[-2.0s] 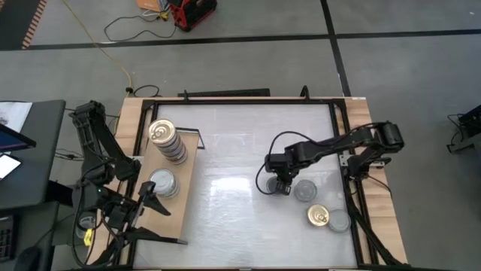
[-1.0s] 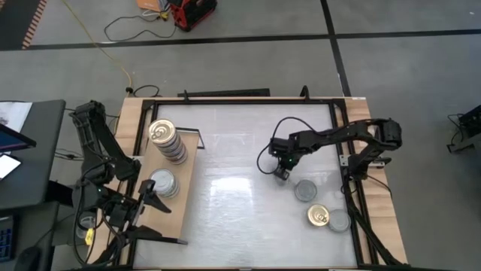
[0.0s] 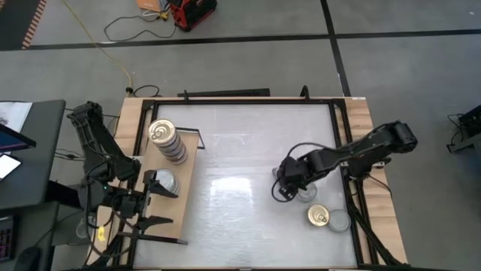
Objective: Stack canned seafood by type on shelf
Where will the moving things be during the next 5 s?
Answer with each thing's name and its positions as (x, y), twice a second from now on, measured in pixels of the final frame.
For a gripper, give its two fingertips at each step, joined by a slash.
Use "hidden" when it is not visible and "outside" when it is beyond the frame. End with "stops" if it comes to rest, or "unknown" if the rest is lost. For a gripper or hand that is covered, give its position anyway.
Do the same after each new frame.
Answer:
silver seafood can: (280, 176) hidden hidden (280, 175) (275, 176) (248, 181) (229, 184) (217, 186) (214, 188) (208, 187) (184, 191)
robot's left gripper: (178, 199)/(173, 221) (180, 196)/(176, 218) (180, 196)/(176, 218) (181, 195)/(176, 218) (188, 190)/(184, 211) (190, 186)/(187, 205) (200, 184)/(198, 203) (210, 181)/(208, 199) (212, 180)/(211, 193) (210, 182)/(210, 189) (177, 195)/(175, 203)
robot's right gripper: (288, 188)/(297, 178) (275, 179)/(285, 169) (277, 179)/(288, 170) (278, 183)/(288, 174) (281, 185)/(286, 179) (255, 184)/(258, 177) (228, 185)/(229, 177) (224, 188)/(225, 179) (220, 189)/(221, 181) (219, 192)/(219, 177) (215, 201)/(216, 180)

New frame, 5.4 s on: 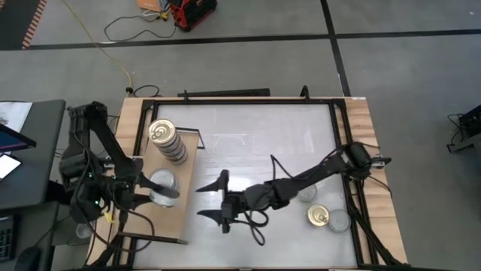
silver seafood can: (164, 194) (164, 186) (163, 184) (163, 182) (165, 181) (164, 180) (163, 179) stops
robot's left gripper: (163, 190)/(160, 199) (163, 181)/(161, 190) (161, 179)/(159, 187) (161, 177)/(159, 185) (162, 177)/(161, 185) (162, 172)/(161, 180) (163, 170)/(162, 178) (160, 176)/(157, 184) (161, 173)/(159, 183) (161, 171)/(158, 187) (160, 173)/(156, 189)
robot's right gripper: (198, 212)/(197, 190) (177, 206)/(177, 183) (175, 188)/(177, 167) (177, 190)/(178, 168) (177, 188)/(179, 166) (176, 189)/(177, 167) (174, 178)/(175, 156) (175, 181)/(175, 159) stops

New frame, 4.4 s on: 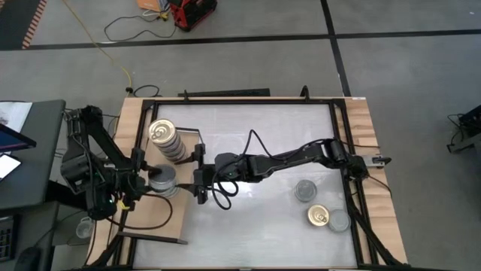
silver seafood can: (305, 190) (305, 190) (305, 190) (305, 190) hidden hidden (305, 190) (305, 190) hidden (258, 162) (254, 158)
robot's left gripper: (161, 171)/(158, 186) (160, 172)/(156, 189) (159, 176)/(154, 194) (163, 181)/(157, 202) (170, 178)/(166, 201) (175, 172)/(174, 195) (175, 169)/(175, 191) (175, 169)/(175, 192) (175, 169)/(175, 191) (175, 169)/(175, 192) (178, 213)/(167, 233)
robot's right gripper: (176, 183)/(175, 161) (176, 181)/(175, 161) (177, 183)/(175, 163) (187, 188)/(185, 168) (240, 201)/(239, 181) (290, 202)/(294, 187) (306, 201)/(311, 191) (321, 197)/(325, 189) (305, 186)/(308, 180) (263, 166)/(266, 160) (251, 162)/(254, 156)

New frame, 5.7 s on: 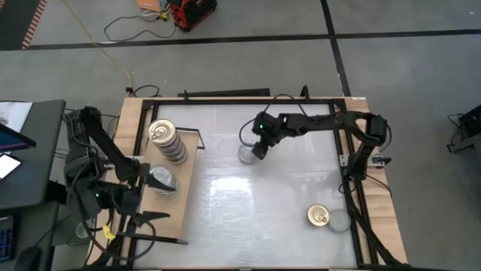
silver seafood can: (249, 154) (249, 154) (249, 154) (249, 154) (253, 150) (260, 139) (260, 138) hidden hidden hidden hidden
robot's left gripper: (176, 192)/(171, 215) (176, 184)/(173, 207) (176, 183)/(173, 207) (176, 182)/(174, 205) (176, 182)/(174, 205) (177, 180)/(174, 204) (177, 183)/(174, 205) (177, 180)/(174, 203) (177, 181)/(174, 204) (174, 186)/(170, 208) (174, 180)/(172, 201)
robot's right gripper: (255, 150)/(260, 143) (254, 149)/(257, 145) (254, 145)/(256, 142) (254, 148)/(256, 145) (261, 146)/(261, 145) (267, 136)/(267, 136) (264, 137)/(265, 131) (254, 155)/(249, 139) (258, 155)/(251, 142) (257, 152)/(254, 146) (253, 146)/(251, 140)

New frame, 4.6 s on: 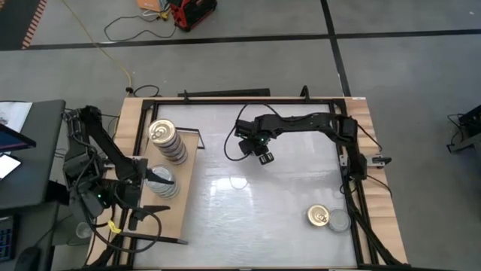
silver seafood can: hidden hidden (241, 148) (234, 158) (235, 163) (236, 171) (236, 174) (234, 174) (230, 177) (203, 189) (172, 194)
robot's left gripper: (174, 185)/(171, 207) (174, 177)/(173, 197) (187, 163)/(188, 178) (212, 171)/(207, 173) (215, 174)/(210, 177) (221, 177)/(212, 174) (230, 179)/(222, 176) (234, 177)/(228, 174) (231, 181)/(227, 180) (200, 198)/(199, 201) (165, 197)/(166, 203)
robot's right gripper: (257, 151)/(254, 146) (249, 146)/(247, 140) (241, 153)/(240, 148) (231, 160)/(228, 156) (231, 167)/(228, 163) (236, 176)/(232, 173) (232, 176)/(228, 173) (231, 175)/(227, 171) (228, 172)/(223, 167) (231, 153)/(222, 141) (207, 178)/(204, 160)

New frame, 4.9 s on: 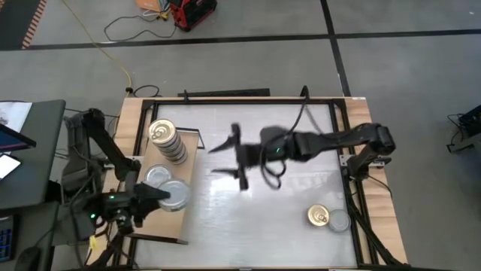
silver seafood can: (173, 195) (167, 190) (162, 185) (160, 182) (159, 179) (156, 175) stops
robot's left gripper: (171, 196)/(171, 201) (155, 201)/(156, 208) (157, 189)/(157, 195) (157, 185)/(156, 191) (156, 180)/(155, 186) (153, 177)/(151, 182) (153, 173)/(150, 178) (156, 167)/(153, 173) (157, 170)/(153, 178) (156, 171)/(149, 182) (155, 174)/(147, 185)
robot's right gripper: (211, 168)/(209, 150) (196, 181)/(194, 164) (198, 194)/(195, 177) (200, 195)/(196, 178) (215, 206)/(209, 190) (223, 217)/(217, 200) (221, 220)/(216, 203) (222, 224)/(215, 207) (221, 225)/(215, 208) (220, 225)/(214, 208) (215, 225)/(209, 208)

